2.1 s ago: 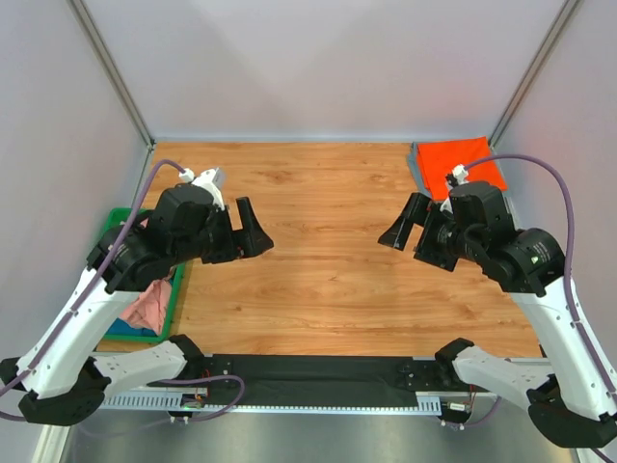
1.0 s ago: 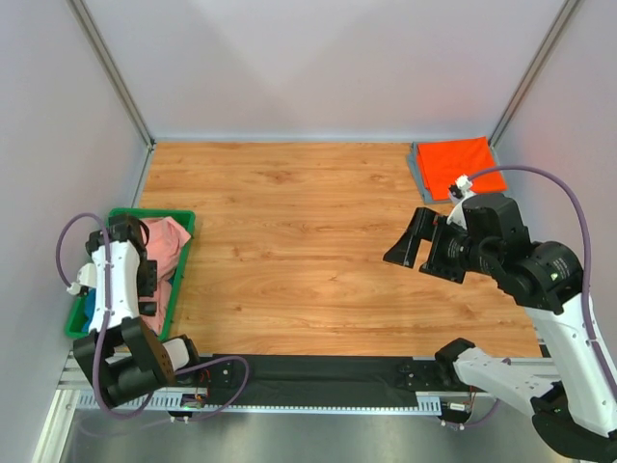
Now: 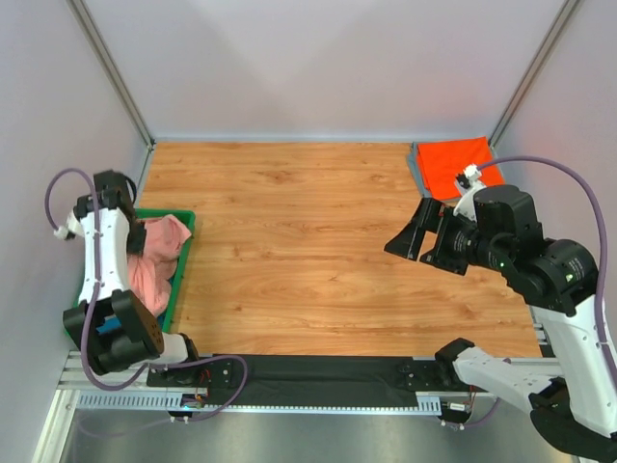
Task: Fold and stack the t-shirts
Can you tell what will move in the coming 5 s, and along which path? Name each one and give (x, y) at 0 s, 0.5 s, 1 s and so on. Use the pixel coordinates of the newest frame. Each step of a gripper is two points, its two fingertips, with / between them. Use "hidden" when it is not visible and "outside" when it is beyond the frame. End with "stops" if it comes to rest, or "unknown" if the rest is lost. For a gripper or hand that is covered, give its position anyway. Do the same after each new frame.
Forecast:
pink t-shirt: (150, 262) (253, 282) (335, 302) (331, 313) (331, 313) (328, 297) (321, 237) (314, 280) stops
robot's left gripper: (140, 251)/(140, 251) (257, 122)/(257, 122) (276, 282)/(292, 277) (269, 263)/(289, 260) (295, 269)/(296, 269) (299, 240)/(299, 240) (285, 205)/(285, 205) (270, 281)/(287, 280) (263, 227)/(278, 224) (297, 216)/(310, 217) (309, 223)/(313, 223)
robot's right gripper: (386, 246)/(419, 256) (397, 227)/(431, 237) (398, 259)/(432, 271) (369, 299)/(388, 304) (377, 313)/(395, 318) (381, 290)/(381, 290) (394, 231)/(394, 231) (402, 296)/(410, 298) (362, 251)/(371, 253) (371, 255)/(381, 257) (371, 257)/(380, 259)

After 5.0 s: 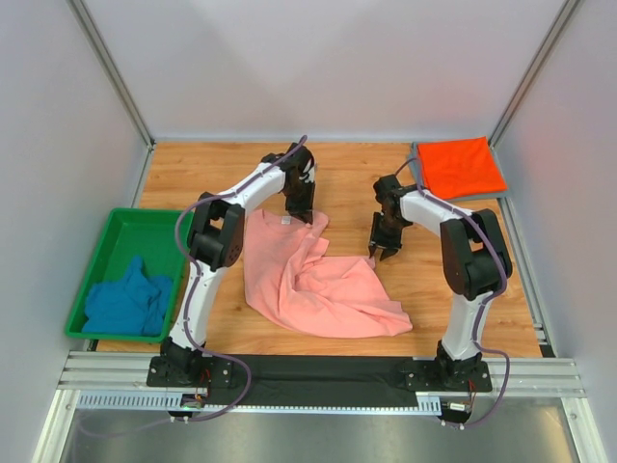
pink t-shirt: (313, 285) (320, 280) (328, 280) (335, 280) (335, 279) (335, 280) (335, 280) (335, 280) (333, 271) (326, 261) (321, 256)
robot's left gripper: (310, 223)/(312, 223) (281, 203)/(281, 203) (239, 248)/(239, 248) (228, 252)/(241, 250) (271, 212)/(282, 213) (313, 202)/(323, 205) (319, 201)/(329, 204) (325, 215)/(325, 215) (292, 171)/(292, 171) (233, 166)/(233, 166) (233, 158)/(233, 158)
robot's right gripper: (372, 257)/(379, 259) (397, 243)/(397, 243) (445, 259)/(445, 259) (434, 260)/(434, 260) (424, 249)/(424, 249) (416, 259)/(416, 259) (413, 259)/(413, 259) (415, 255)/(415, 255) (423, 244)/(423, 244) (433, 234)/(434, 235) (422, 236)/(434, 243)

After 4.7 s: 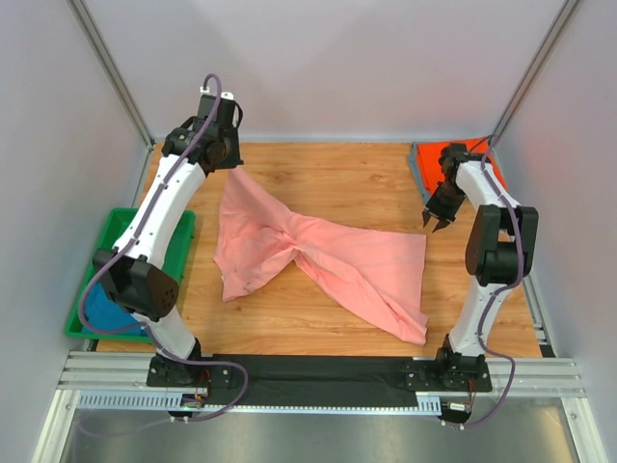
pink t-shirt: (321, 256) (321, 256) (321, 256) (335, 257) (339, 224) (363, 197) (354, 229) (397, 271) (427, 287) (434, 288) (434, 292)
robot's left gripper: (230, 161)/(230, 161) (237, 162)/(237, 162) (242, 163)/(242, 163) (253, 173)/(253, 173) (248, 158)/(248, 158) (176, 95)/(176, 95) (113, 123)/(113, 123) (130, 84)/(130, 84) (235, 110)/(236, 110) (342, 220)/(349, 220) (410, 254)/(416, 257)
robot's right gripper: (427, 227)/(434, 231) (419, 235)/(432, 243) (421, 236)/(429, 240) (445, 237)/(445, 237) (462, 188)/(462, 188) (524, 129)/(524, 129) (563, 185)/(563, 185) (538, 151)/(538, 151) (479, 112)/(479, 112) (487, 172)/(487, 172) (482, 203)/(482, 203)

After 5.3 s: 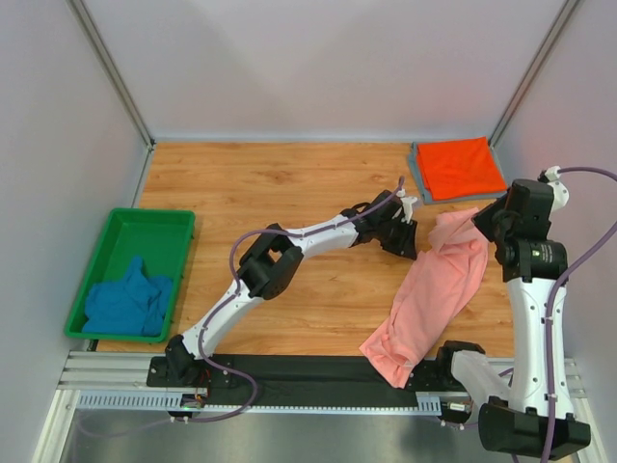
pink t-shirt: (434, 293) (434, 293) (434, 293) (434, 293) (404, 269) (357, 229) (328, 208) (332, 167) (326, 104) (312, 170) (310, 245)
robot's left gripper: (411, 256)/(417, 258) (415, 252)/(422, 255) (419, 252)/(424, 254) (422, 254)/(423, 254) (386, 227)/(386, 227) (266, 110)/(266, 110) (149, 92)/(149, 92) (218, 40)/(218, 40) outside (182, 174)/(182, 174) (190, 249)/(190, 249)
robot's right gripper: (480, 214)/(480, 214) (481, 217)/(481, 217) (481, 217)/(481, 217) (481, 217)/(481, 217) (488, 193)/(488, 193) (531, 159)/(531, 159) (541, 167)/(541, 167) (491, 80)/(491, 80) (540, 45)/(540, 45) (465, 204)/(465, 204) (444, 288)/(444, 288)

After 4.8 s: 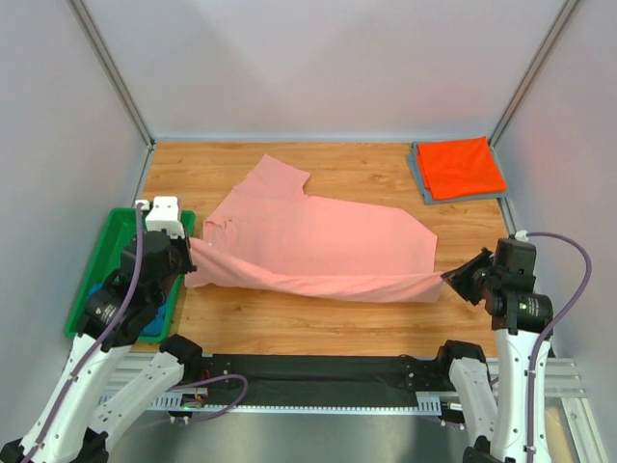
pink t-shirt: (310, 242) (310, 250) (312, 255) (314, 253) (314, 250) (314, 248) (314, 248) (314, 247) (312, 245) (315, 246) (327, 249)
robot's left gripper: (189, 239)/(189, 239) (200, 260)/(200, 260) (230, 241)/(230, 241) (236, 208)/(236, 208) (243, 190)/(243, 190) (246, 195)/(246, 195) (240, 197)/(240, 197) (236, 200)/(236, 200) (227, 176)/(242, 179) (241, 203)/(255, 205) (231, 240)/(244, 242)
robot's right gripper: (444, 275)/(444, 275) (447, 299)/(447, 299) (444, 296)/(444, 296) (442, 289)/(442, 289) (441, 284)/(441, 284) (441, 285)/(441, 285) (441, 279)/(441, 279) (436, 275)/(436, 275) (445, 258)/(450, 263) (419, 295)/(421, 296) (449, 297)/(450, 298)

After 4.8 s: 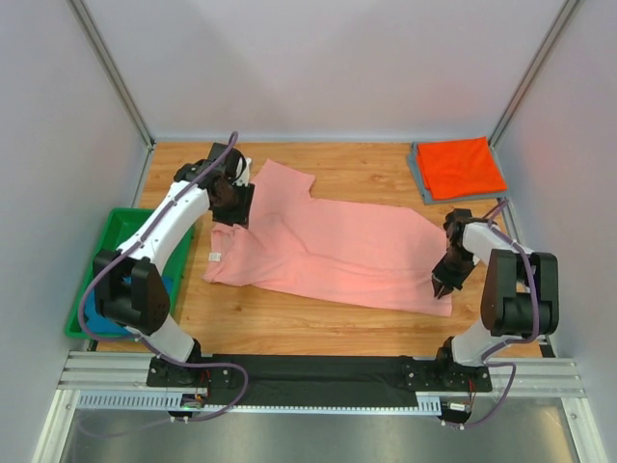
pink t-shirt: (322, 249) (339, 249) (340, 248) (340, 248) (342, 249) (344, 250) stops
robot's left gripper: (234, 225)/(247, 226) (231, 271)/(243, 272) (230, 283)/(242, 283) (235, 288)/(235, 288) (226, 283)/(226, 283) (237, 288)/(244, 288) (239, 292)/(239, 292) (235, 279)/(235, 279) (250, 223)/(256, 223) (261, 191)/(272, 191) (267, 174)/(280, 171)
robot's right gripper: (438, 296)/(439, 297) (460, 288)/(462, 289) (459, 276)/(461, 278) (454, 291)/(456, 293) (459, 292)/(461, 294) (461, 293)/(463, 294) (464, 294)/(466, 295) (467, 295)/(469, 296) (452, 228)/(468, 241) (448, 209)/(465, 222) (446, 196)/(461, 209)

